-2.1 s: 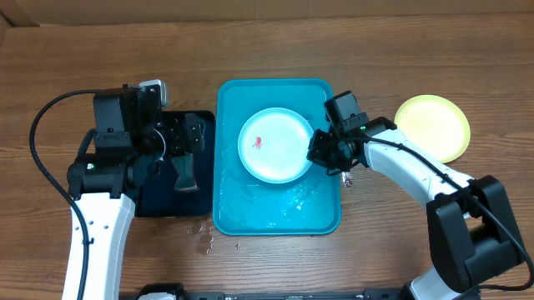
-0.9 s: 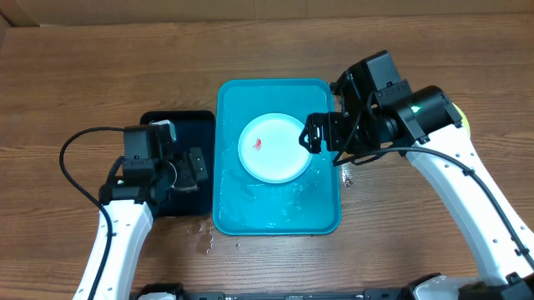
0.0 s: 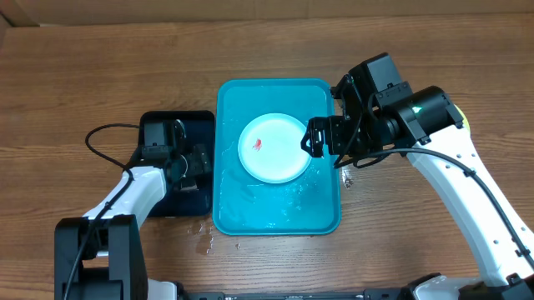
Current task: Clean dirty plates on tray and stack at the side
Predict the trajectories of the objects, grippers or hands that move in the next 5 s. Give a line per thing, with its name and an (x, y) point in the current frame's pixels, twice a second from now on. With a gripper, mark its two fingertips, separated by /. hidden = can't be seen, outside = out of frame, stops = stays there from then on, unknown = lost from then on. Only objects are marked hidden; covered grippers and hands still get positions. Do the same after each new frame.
green sponge: (184, 172) (188, 173) (199, 166) (211, 159) (222, 152) (242, 152) (255, 153) (258, 151) (260, 151) (263, 150) (266, 149)
robot's left gripper: (178, 165)/(206, 157) (191, 162)/(192, 162) (188, 162)/(188, 162) (181, 120)/(181, 120) (231, 134)/(231, 134) (257, 138)/(257, 138) (261, 137)/(261, 137) (267, 132)/(267, 132) (259, 138)/(259, 138) (254, 134)/(254, 134) (273, 135)/(273, 135)
robot's right gripper: (304, 147)/(343, 147) (303, 147)/(343, 147) (302, 145)/(342, 144) (309, 143)/(340, 143) (308, 148)/(326, 149) (309, 152)/(323, 153) (305, 152)/(312, 152) (309, 153)/(309, 153) stops

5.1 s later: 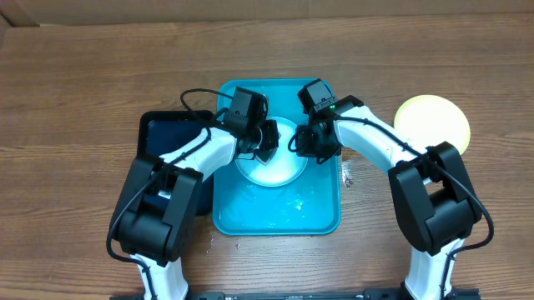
light blue plate: (271, 152) (271, 152) (271, 152) (271, 152) (271, 152) (271, 152) (271, 152) (274, 153) (278, 155) (286, 147) (299, 126)
green sponge: (266, 149) (249, 160) (250, 150) (259, 149) (249, 156) (245, 146) (241, 135) (221, 144) (196, 158) (182, 166) (182, 165)
robot's left gripper: (275, 139)/(275, 138) (250, 146)/(250, 146) (252, 133)/(253, 133) (274, 141)/(274, 141) (253, 140)/(253, 140) (263, 138)/(263, 138) (255, 130)/(255, 130) (187, 121)/(187, 121) (174, 157)/(192, 151) (166, 145)/(203, 132) (159, 109)/(200, 100)
robot's right gripper: (307, 153)/(307, 153) (307, 153)/(307, 153) (306, 153)/(307, 153) (306, 153)/(306, 153) (306, 153)/(306, 153) (306, 153)/(306, 153) (306, 153)/(306, 153) (306, 153)/(306, 153) (306, 156)/(306, 156) (336, 132)/(336, 132) (344, 114)/(344, 114)

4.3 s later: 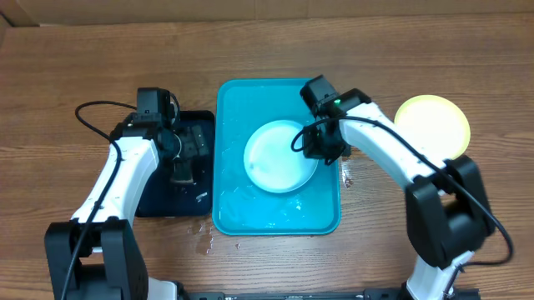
light blue plate: (280, 156) (294, 134) (308, 113) (319, 97) (321, 95) (320, 96) (313, 94) (322, 92) (389, 88) (438, 107) (434, 125)
robot's left gripper: (169, 157)/(202, 146) (159, 117)/(199, 106) (167, 107)/(207, 100) (170, 108)/(209, 101) (170, 108)/(209, 102) (170, 107)/(209, 102) (169, 108)/(209, 102) (170, 115)/(210, 109) (169, 120)/(209, 112) stops
robot's right gripper: (317, 156)/(317, 156) (358, 109)/(358, 109) (344, 113)/(344, 113) (353, 97)/(353, 97) (351, 94)/(352, 94) (350, 95)/(350, 95) (345, 95)/(345, 95) (357, 97)/(357, 97) (422, 106)/(422, 106) (479, 138)/(479, 138) (463, 140)/(473, 150)

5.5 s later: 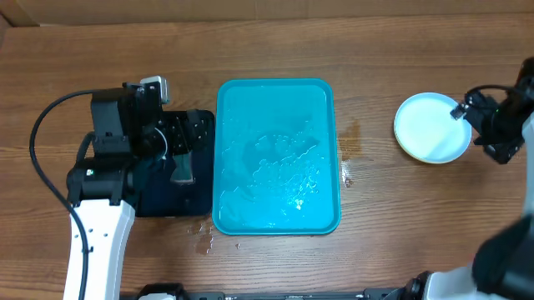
robot's left gripper: (169, 124)/(209, 117) (161, 172)/(206, 172) (168, 191)/(211, 194) (169, 193)/(212, 194) (165, 194)/(208, 194) (164, 175)/(208, 184) (165, 178)/(207, 185) (156, 179)/(200, 182) stops
robot's right gripper: (452, 118)/(484, 148) (403, 156)/(450, 163) (394, 205)/(438, 210) (394, 206)/(437, 211) (394, 205)/(437, 211) (394, 206)/(437, 211) (394, 205)/(437, 211) (394, 205)/(437, 211) (394, 206)/(437, 211) (394, 174)/(438, 174) (378, 173)/(418, 167)

